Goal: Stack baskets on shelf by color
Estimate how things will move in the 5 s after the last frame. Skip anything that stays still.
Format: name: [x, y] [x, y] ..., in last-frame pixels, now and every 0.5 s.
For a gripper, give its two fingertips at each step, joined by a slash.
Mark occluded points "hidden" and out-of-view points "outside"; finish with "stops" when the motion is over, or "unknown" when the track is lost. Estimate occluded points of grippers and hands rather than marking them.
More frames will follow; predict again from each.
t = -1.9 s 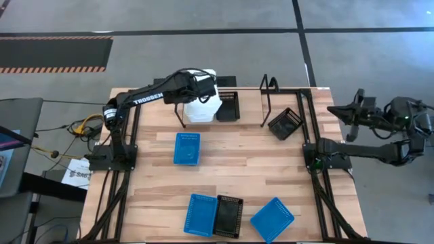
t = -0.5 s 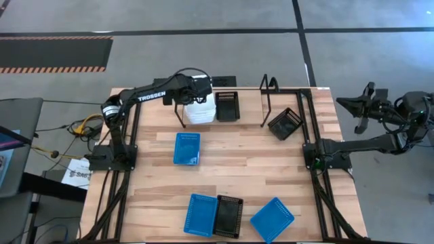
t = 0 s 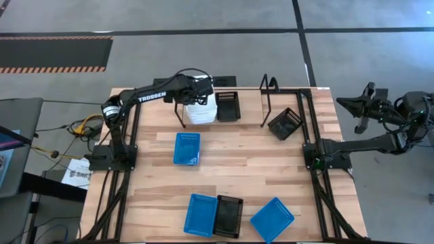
robot's left gripper: [185, 98]/[187, 98] [185, 87]/[191, 87] [193, 83]/[197, 83] [198, 96]/[198, 96] [193, 104]/[193, 104] [203, 93]/[203, 93] [220, 98]/[220, 98] [208, 105]/[208, 105] [211, 111]/[211, 111] [206, 108]/[206, 108] [212, 90]/[212, 90]

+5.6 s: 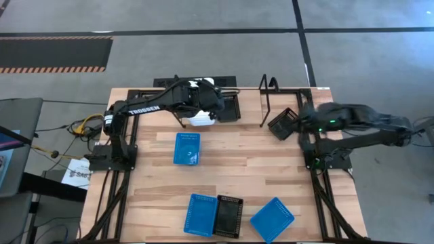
robot's left gripper: [205, 94]/[205, 94] [193, 102]/[193, 102] stops
robot's right gripper: [281, 127]/[282, 127] [245, 137]/[245, 137] [231, 140]/[231, 140] [231, 127]/[231, 127] [228, 122]/[228, 122] [236, 117]/[236, 117] [237, 117]/[237, 117] [233, 109]/[233, 109] [249, 111]/[249, 111] [244, 110]/[244, 110] [240, 112]/[240, 112]

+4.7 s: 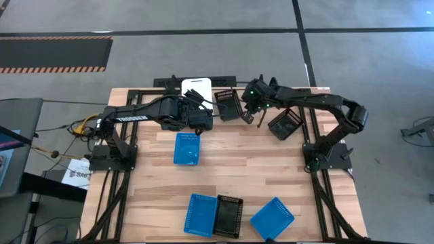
robot's left gripper: [193, 103]/[193, 103] [193, 103]/[193, 103] [193, 103]/[193, 103] [193, 105]/[193, 105] [196, 108]/[196, 108] [198, 109]/[198, 109] [203, 110]/[203, 110] stops
robot's right gripper: [243, 110]/[243, 110] [236, 112]/[236, 112] [237, 111]/[237, 111] [253, 98]/[253, 98] [282, 118]/[282, 118] [290, 137]/[291, 136] [278, 140]/[282, 135] [267, 139]/[272, 135] stops

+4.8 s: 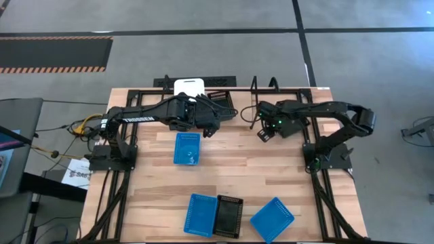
black basket: [290, 123] [290, 121] [290, 120] [290, 120] [290, 120] [290, 120] [290, 120] [287, 121] [283, 117] [265, 91] [243, 79]
robot's right gripper: [266, 135]/[272, 131] [266, 134]/[270, 130] [272, 128]/[277, 124] [273, 126]/[279, 122] [273, 127]/[278, 123] [272, 128]/[278, 125] [272, 131]/[278, 128] [275, 132]/[276, 132] [270, 131]/[270, 131] [271, 108]/[271, 108] [251, 100]/[251, 100]

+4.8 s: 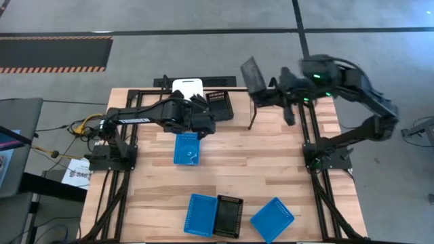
black basket: [254, 76] [227, 83] [221, 103] [220, 104] [219, 104] [220, 105] [221, 105] [222, 105] [224, 106] stops
robot's left gripper: [197, 109]/[197, 109] [185, 104]/[185, 104] [180, 103]/[180, 103] stops
robot's right gripper: [261, 101]/[261, 101] [235, 100]/[235, 100] [226, 115]/[226, 114] [225, 115]/[225, 115] [226, 114]/[226, 113] [224, 116]/[224, 116] [226, 116]/[226, 115] [224, 115]/[224, 115] [227, 119]/[227, 119] [225, 122]/[225, 118] [219, 117]/[219, 109]

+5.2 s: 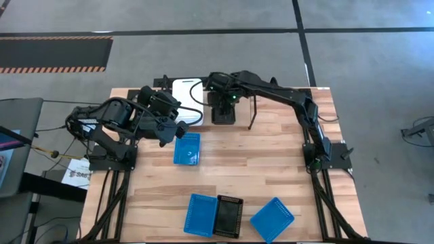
black basket: [228, 216] [228, 216] [228, 216] [228, 216] [228, 216] [228, 216] [228, 216] [228, 216] [228, 214] [229, 200] [229, 187]
robot's left gripper: [180, 103]/[180, 103] [181, 105]/[181, 105] [189, 116]/[189, 116] [214, 140]/[214, 140] [232, 167]/[232, 167] [233, 182]/[233, 182] [229, 189]/[229, 189] [226, 197]/[225, 202] [224, 192]/[223, 200] [223, 192]/[222, 200] [230, 188]/[230, 188]
robot's right gripper: [220, 113]/[220, 105] [239, 95]/[240, 93] [271, 71]/[273, 69] [287, 72]/[289, 70] [277, 79]/[279, 76] [271, 76]/[273, 73] stops

